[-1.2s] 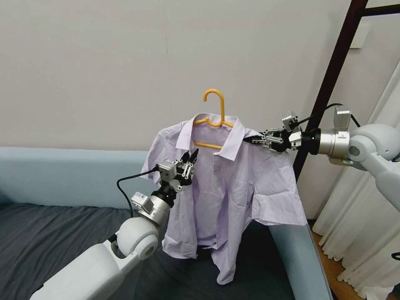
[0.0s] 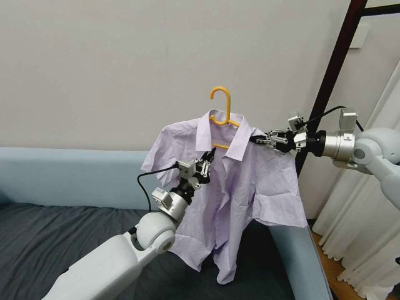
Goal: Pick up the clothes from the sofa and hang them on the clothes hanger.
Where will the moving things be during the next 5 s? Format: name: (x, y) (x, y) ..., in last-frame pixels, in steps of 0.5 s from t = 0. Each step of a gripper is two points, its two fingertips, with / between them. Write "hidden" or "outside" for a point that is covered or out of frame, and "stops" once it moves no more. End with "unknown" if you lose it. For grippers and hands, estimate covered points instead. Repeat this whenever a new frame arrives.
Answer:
lavender shirt: (226, 186) (236, 182) (271, 169) (316, 155) (342, 146) (343, 133) (343, 115) (345, 113) (347, 111) stops
yellow clothes hanger: (222, 127) (232, 120) (268, 97) (327, 80) (377, 70) (381, 53) (363, 37) (367, 37) (371, 36) (374, 37) (376, 37)
robot's left gripper: (212, 149)/(212, 149) (191, 147)/(203, 150) (162, 158)/(186, 161) (155, 165)/(179, 168) (147, 164)/(172, 166) (146, 165)/(171, 166) (140, 165)/(165, 166) stops
robot's right gripper: (249, 136)/(248, 137) (258, 134)/(257, 135) (296, 116)/(295, 117) (362, 87)/(359, 87) outside outside (382, 44)/(378, 44) (383, 41)/(380, 41) (382, 47)/(379, 47) (387, 46)/(384, 46) (385, 48)/(383, 48)

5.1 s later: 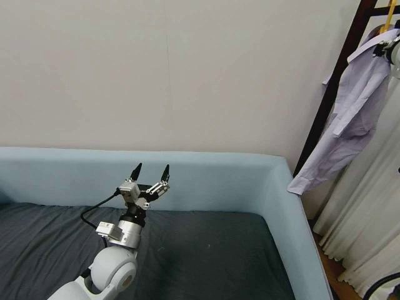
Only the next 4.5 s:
lavender shirt: (350, 112) (350, 112) (342, 112) (338, 115) (336, 118) stops
yellow clothes hanger: (377, 37) (376, 36) (370, 37) (368, 38) (369, 41) (365, 44) stops
robot's left gripper: (142, 165)/(166, 166) (142, 165)/(167, 166) (141, 166)/(166, 167) (141, 166)/(166, 167) (142, 166)/(167, 167) (143, 166)/(167, 167) (145, 167)/(170, 168) (146, 173)/(170, 171) (118, 201)/(146, 197) (116, 227)/(143, 221)
robot's right gripper: (387, 47)/(384, 47) (386, 46)/(383, 46) (371, 47)/(369, 46) (376, 45)/(373, 44) (371, 53)/(368, 52) (388, 53)/(370, 51) (373, 64)/(340, 59) (298, 99)/(273, 100) (294, 185)/(268, 188) (314, 209)/(285, 208)

